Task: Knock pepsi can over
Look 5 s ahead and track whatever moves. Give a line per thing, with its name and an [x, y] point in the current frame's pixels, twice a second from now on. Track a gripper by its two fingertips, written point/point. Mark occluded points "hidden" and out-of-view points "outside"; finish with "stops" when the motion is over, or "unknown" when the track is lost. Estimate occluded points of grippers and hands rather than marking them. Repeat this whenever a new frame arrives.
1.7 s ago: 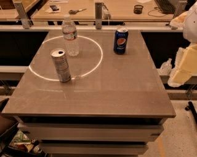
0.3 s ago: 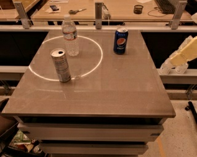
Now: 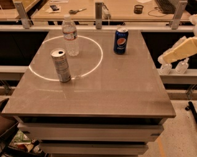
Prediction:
robot gripper: [160, 60]/[191, 19] [150, 56]/[180, 22] [145, 54]/[175, 22] [141, 51]/[170, 20] [135, 45]/[163, 18] [129, 46]/[154, 22] [125, 46]/[149, 26] [122, 46]/[144, 29] [119, 46]/[140, 31] [117, 46]/[137, 31] [114, 46]/[135, 31]

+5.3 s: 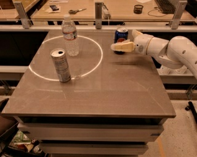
blue Pepsi can: [121, 41] [120, 41] [119, 41] [119, 41] [119, 40] [120, 38] [123, 34] [126, 34] [128, 36] [127, 39] [126, 42]
robot gripper: [112, 47]/[134, 32] [113, 44]/[129, 33] [113, 42]/[125, 33] [113, 40]/[123, 34] [114, 39]/[123, 32] [115, 37]/[124, 31] [117, 34]/[127, 27] [120, 34]/[128, 26] [121, 37]/[129, 28] [120, 41]/[127, 32] [119, 45]/[126, 36]

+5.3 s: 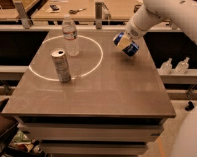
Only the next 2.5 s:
blue Pepsi can: [126, 44] [121, 48] [115, 51] stops
robot gripper: [119, 48]/[125, 38] [113, 53]/[119, 43] [108, 56]/[113, 47] stops

